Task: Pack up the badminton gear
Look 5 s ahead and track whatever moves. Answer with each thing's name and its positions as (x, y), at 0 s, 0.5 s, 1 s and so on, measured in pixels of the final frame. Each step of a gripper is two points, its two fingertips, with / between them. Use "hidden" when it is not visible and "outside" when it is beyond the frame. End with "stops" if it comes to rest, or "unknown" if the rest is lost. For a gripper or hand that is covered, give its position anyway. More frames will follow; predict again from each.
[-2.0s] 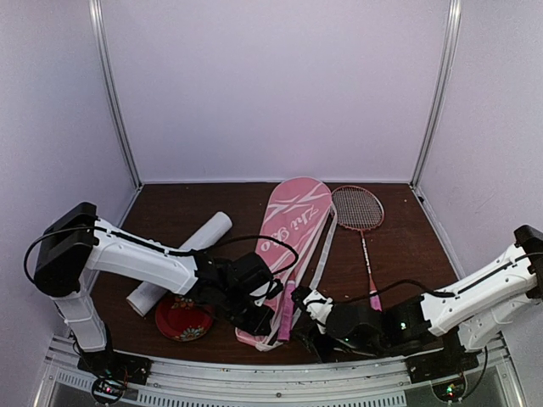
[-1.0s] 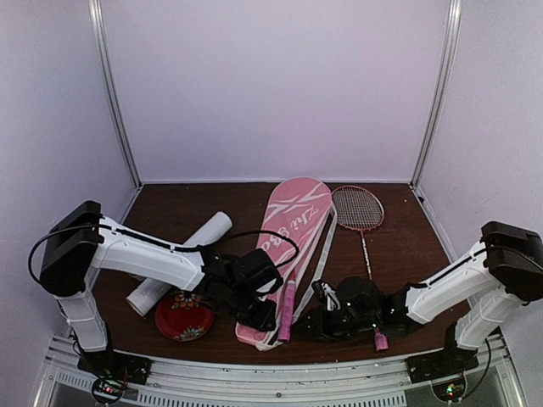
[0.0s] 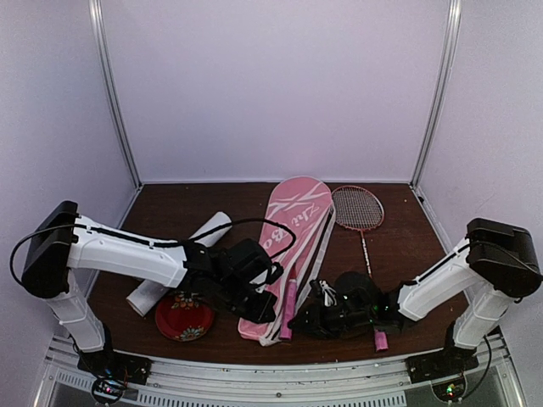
robot's left gripper: (273, 319)/(274, 319) (275, 319)/(275, 319) (278, 319)/(278, 319) (278, 321)/(278, 321) (285, 318)/(285, 318) (285, 317)/(285, 317) (286, 317)/(286, 317) (287, 319)/(288, 319) (266, 311)/(277, 314) (260, 317)/(274, 323) (267, 320)/(268, 320)
robot's right gripper: (288, 325)/(294, 328) (287, 323)/(295, 328) (284, 320)/(289, 324) (281, 321)/(282, 322) (277, 313)/(278, 314) (274, 313)/(277, 315) (288, 313)/(293, 315) (278, 315)/(281, 317) (273, 317)/(275, 318) (269, 311)/(270, 313) (268, 311)/(270, 313)

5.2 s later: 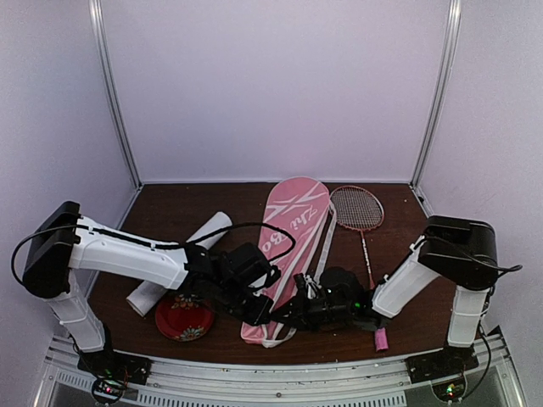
pink badminton racket: (364, 263) (364, 263) (364, 263) (364, 263) (364, 263) (363, 262) (364, 261) (369, 265) (371, 299) (352, 297) (333, 294)
robot's left gripper: (268, 320)/(268, 320) (271, 320)/(272, 321) (275, 319)/(275, 319) (275, 318)/(275, 318) (276, 317)/(277, 317) (277, 315)/(278, 316) (276, 315)/(277, 315) (277, 315)/(277, 315) (277, 307)/(278, 307) stops
robot's right gripper: (272, 315)/(274, 317) (264, 312)/(267, 314) (284, 298)/(290, 302) (348, 279)/(360, 284) (373, 272)/(384, 275) (363, 262)/(371, 264) (363, 263)/(365, 263) (372, 266)/(374, 267) (377, 307)/(379, 307) (358, 309)/(360, 309) (333, 297)/(335, 297)

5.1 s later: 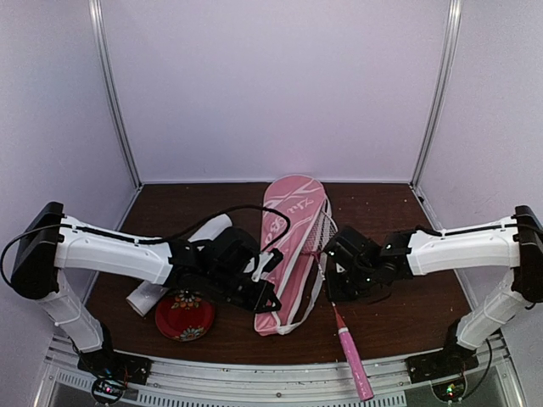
pink badminton racket: (327, 293) (309, 276) (300, 270) (295, 267) (291, 265) (292, 267) (291, 267) (289, 265) (287, 263) hidden hidden
robot's left gripper: (278, 307)/(279, 307) (275, 313)/(276, 313) (269, 310)/(269, 310) (268, 313)/(269, 313) (268, 315)/(269, 315) (269, 319)/(269, 319) (270, 321)/(270, 322) (273, 323)/(273, 323) stops
robot's right gripper: (327, 294)/(330, 294) (310, 274)/(312, 274) (298, 259)/(300, 260) (287, 244)/(300, 251) (302, 302)/(317, 300) (314, 355)/(325, 338) (304, 356)/(311, 344) (295, 341)/(301, 332) (284, 332)/(287, 327) (279, 335)/(280, 334) (277, 336)/(277, 335)

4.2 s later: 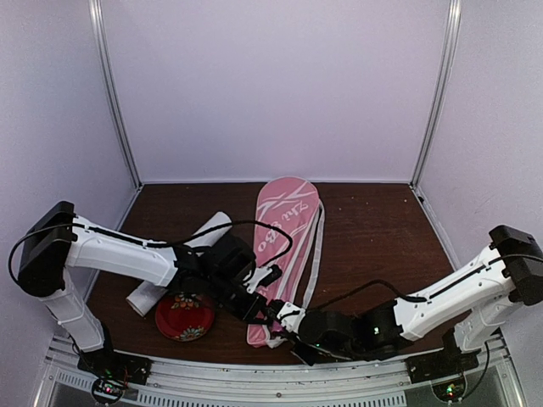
robot's left gripper: (271, 322)/(271, 322) (276, 320)/(277, 320) (275, 323)/(275, 323) (279, 325)/(279, 326) (278, 327)/(278, 328) (277, 331)/(277, 331) (276, 323)/(284, 328) (264, 308)/(270, 310) (262, 307)/(271, 310) (278, 268)/(293, 274) (288, 248)/(303, 255)
robot's right gripper: (283, 333)/(285, 329) (279, 334)/(279, 333) (276, 338)/(279, 333) (288, 340)/(298, 328) (281, 338)/(281, 337) (275, 344)/(279, 338) (296, 331)/(299, 327) (284, 332)/(284, 331) (275, 335)/(277, 333) (309, 293)/(316, 288) (345, 260)/(353, 258)

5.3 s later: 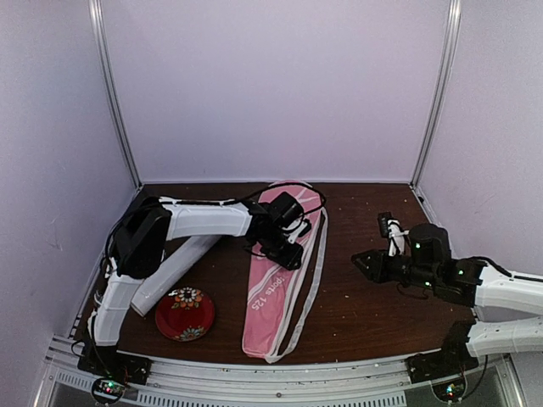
pink racket bag: (283, 267) (285, 275) (278, 285) (274, 286) (271, 285) (270, 284) (271, 283) stops
robot's left gripper: (290, 263)/(300, 268) (294, 289)/(299, 293) (283, 307)/(288, 313) (276, 301)/(282, 307) (274, 299)/(280, 305) (272, 297)/(278, 303) (271, 296)/(277, 302) (271, 290)/(277, 295) (276, 290)/(283, 295) stops
robot's right gripper: (352, 258)/(361, 257) (352, 257)/(361, 257) (332, 239)/(342, 239) (324, 238)/(335, 238) (328, 237)/(334, 237) (333, 239)/(338, 239) (329, 242)/(332, 241) (347, 246)/(348, 246) (354, 245)/(361, 244) (338, 225)/(345, 225) (337, 243)/(342, 243)

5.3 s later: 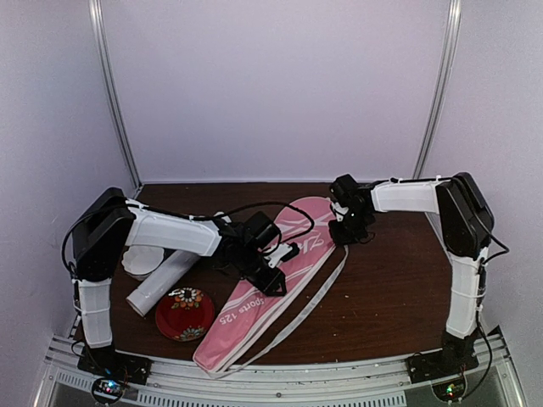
robot's left gripper: (278, 289)/(284, 294) (277, 291)/(284, 296) (277, 292)/(283, 296) (277, 293)/(283, 297) (277, 293)/(283, 298) (276, 293)/(283, 298) (276, 293)/(283, 298) (277, 294)/(283, 298) (280, 294)/(287, 298) (278, 286)/(289, 293) (238, 288)/(251, 298)
robot's right gripper: (337, 244)/(342, 243) (338, 246)/(346, 245) (339, 244)/(346, 243) (345, 249)/(352, 249) (338, 243)/(346, 243) (338, 240)/(345, 241) (340, 239)/(342, 239) (340, 243)/(341, 243) (333, 253)/(333, 253) (333, 249)/(334, 249) (334, 242)/(335, 242)

